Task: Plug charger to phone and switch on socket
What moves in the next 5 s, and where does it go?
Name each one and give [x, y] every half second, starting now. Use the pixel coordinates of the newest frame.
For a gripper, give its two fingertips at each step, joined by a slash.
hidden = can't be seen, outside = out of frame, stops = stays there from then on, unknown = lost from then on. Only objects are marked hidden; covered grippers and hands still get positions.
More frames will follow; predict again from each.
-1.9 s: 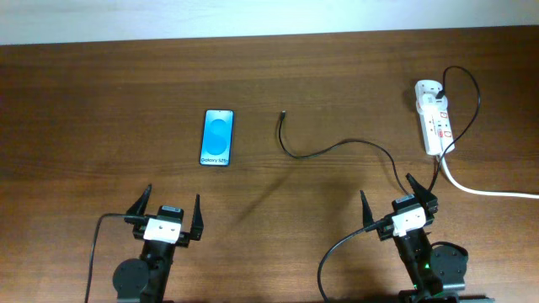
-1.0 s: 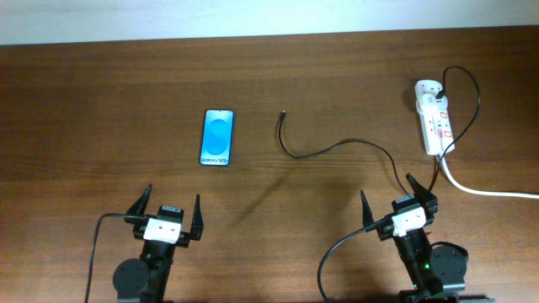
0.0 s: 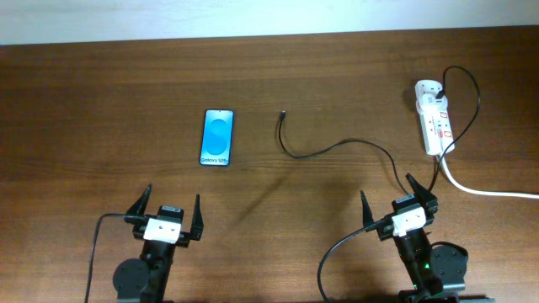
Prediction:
robot's left gripper: [151, 188]/[196, 196] [151, 188]/[196, 196] [151, 188]/[196, 196] [151, 188]/[196, 196] [149, 189]/[194, 196] [144, 190]/[190, 195] [147, 190]/[193, 195] [143, 169]/[192, 177] [153, 130]/[199, 142] [162, 98]/[203, 104] [169, 80]/[207, 82]

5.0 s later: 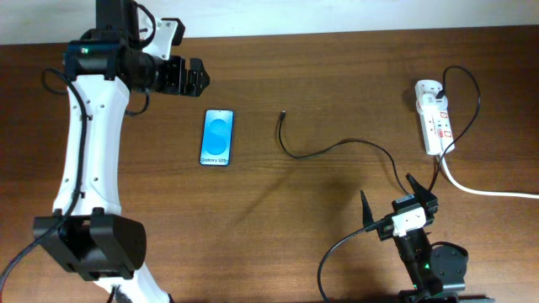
robot's left gripper: [169, 80]/[207, 82] [174, 98]/[213, 96] [191, 120]/[227, 118] [205, 130]/[240, 130] [201, 134]/[236, 135] [198, 125]/[234, 127] [198, 134]/[233, 135] [201, 136]/[232, 137] [203, 136]/[230, 137] [203, 127]/[231, 128] [212, 129]/[239, 124]

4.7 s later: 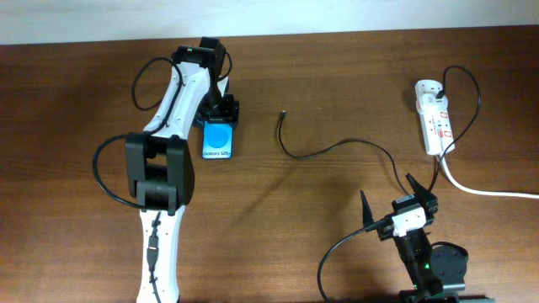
blue-screen Galaxy phone: [218, 131] [230, 131] [240, 127] [250, 119] [260, 112] [263, 104] [263, 100] [268, 101] [273, 105] [276, 105] [282, 103]
robot's left gripper: [206, 128]/[233, 128] [216, 130]/[242, 122] [233, 136]/[254, 118] [256, 134]/[269, 108] [262, 131]/[274, 104] [255, 109]/[269, 82] [256, 111]/[269, 84] [260, 114]/[274, 87] [267, 117]/[282, 91] [268, 117]/[283, 91] [278, 116]/[291, 87]
robot's right gripper: [363, 191]/[407, 175] [363, 191]/[407, 175] [363, 191]/[407, 175] [364, 190]/[407, 174] [356, 191]/[398, 171] [345, 153]/[380, 124] [326, 134]/[348, 111] [315, 118]/[333, 123] [298, 105]/[323, 112] [307, 108]/[330, 117] [301, 105]/[321, 113]

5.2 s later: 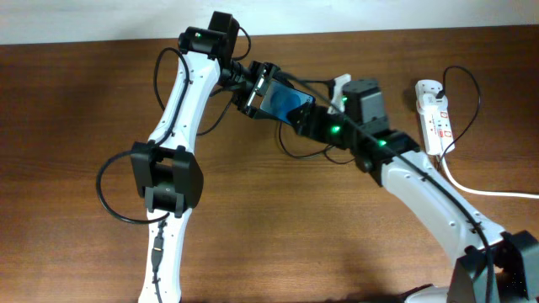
blue-screen Galaxy phone: [284, 103] [290, 104] [291, 108] [317, 85] [335, 55] [326, 50] [301, 60] [302, 57] [304, 54] [305, 55] [281, 43]
robot's left gripper: [278, 116]/[291, 87] [285, 119]/[300, 91] [288, 114]/[298, 93] [286, 95]/[295, 80] [280, 68]/[288, 50] [286, 51]/[291, 29] [297, 53]/[301, 35] [302, 51]/[305, 40] [306, 47]/[307, 43] [307, 45]/[307, 43] [297, 31]/[297, 30]
robot's right gripper: [290, 114]/[309, 121] [290, 105]/[303, 108] [297, 109]/[298, 109] [341, 91]/[342, 92] [342, 55]/[342, 56] [332, 54]/[332, 55] [305, 63]/[305, 64] [305, 61]/[305, 61] [306, 58]/[306, 59] [306, 58]/[306, 61] [300, 44]/[301, 71]

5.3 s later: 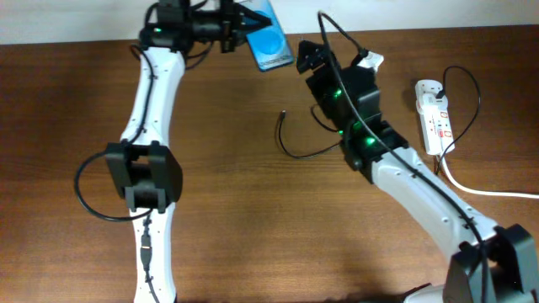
blue-screen Galaxy phone: [266, 35] [246, 53] [235, 57] [229, 58] [224, 59] [221, 60] [221, 60] [221, 60] [230, 58] [240, 56] [247, 55]
black charger cable plug: [282, 116] [282, 116] [282, 116] [282, 116] [282, 116] [283, 115] [289, 104] [295, 93] [284, 98] [268, 107] [261, 108]
robot's left gripper: [267, 24]/[267, 23] [246, 43]/[246, 43] [238, 48]/[238, 47] [229, 51]/[230, 50] [224, 51]/[224, 50] [224, 51]/[224, 50] [224, 51]/[224, 51] [224, 52]/[224, 51] [243, 43]/[243, 43] [251, 44]/[251, 43] [254, 44]/[254, 44]
robot's right gripper: [305, 48]/[323, 75] [314, 100]/[349, 113] [292, 88]/[328, 95] [286, 105]/[312, 111] [274, 115]/[289, 118] [274, 115]/[285, 118] [273, 121]/[276, 122] [288, 107]/[289, 107] [305, 101]/[305, 101] [265, 126]/[265, 126] [261, 117]/[261, 117]

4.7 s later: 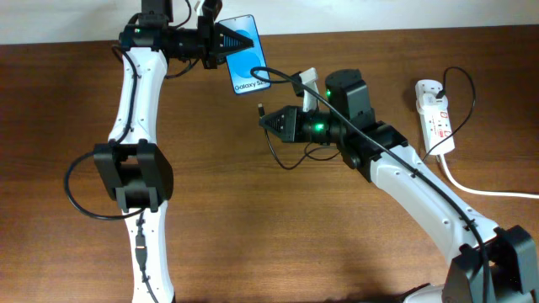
blue-screen Galaxy phone: [244, 55] [248, 56] [253, 57] [254, 57] [254, 57] [255, 57] [258, 59] [259, 59] [260, 59] [265, 61] [271, 65]
black charger cable plug: [261, 110] [260, 107] [260, 104] [262, 101] [265, 101] [265, 102] [266, 102] [266, 102] [267, 101] [271, 103] [277, 109]
robot's left gripper: [251, 44]/[251, 43] [257, 45]/[257, 44] [259, 46]/[259, 45] [261, 47]/[261, 46] [260, 46]/[260, 46] [263, 47]/[263, 46] [265, 48]/[264, 47] [267, 48]/[267, 48] [269, 49]/[269, 48] [270, 49]/[270, 48] [279, 51]/[279, 51]
robot's right gripper: [262, 121]/[262, 121] [261, 116]/[261, 116] [260, 113]/[260, 113] [265, 113]/[265, 113] [266, 111]/[266, 111] [267, 112]/[267, 112] [266, 112]/[266, 112] [266, 110]/[267, 110] [270, 110]/[270, 110] [269, 108]/[271, 108] [277, 101]/[286, 104]

